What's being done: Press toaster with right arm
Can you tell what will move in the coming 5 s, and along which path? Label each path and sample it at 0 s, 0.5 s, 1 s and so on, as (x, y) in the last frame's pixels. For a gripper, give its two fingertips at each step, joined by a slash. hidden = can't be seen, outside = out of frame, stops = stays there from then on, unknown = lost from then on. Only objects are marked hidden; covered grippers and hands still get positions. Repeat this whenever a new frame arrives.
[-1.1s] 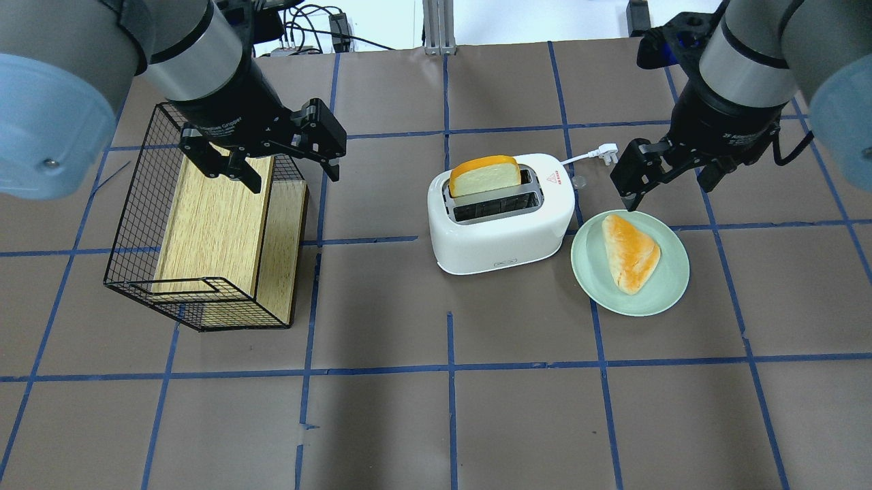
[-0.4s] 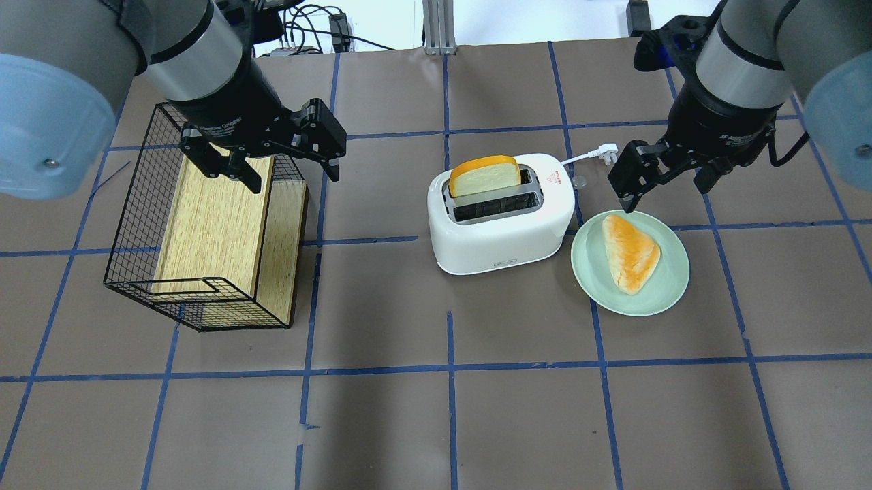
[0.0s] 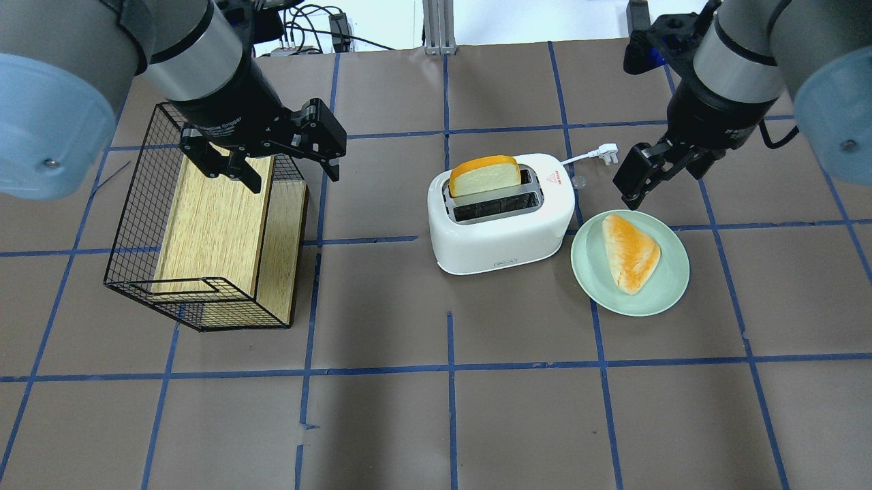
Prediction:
right gripper: (632, 208)/(696, 177) (642, 183)/(661, 164) (636, 172)/(644, 165) (622, 181)/(629, 177) (606, 196)/(613, 192) (600, 198)/(607, 194) (596, 197)/(603, 194) (592, 196)/(599, 193) (589, 201)/(596, 198) (592, 195)/(599, 192) (603, 193)/(618, 177)

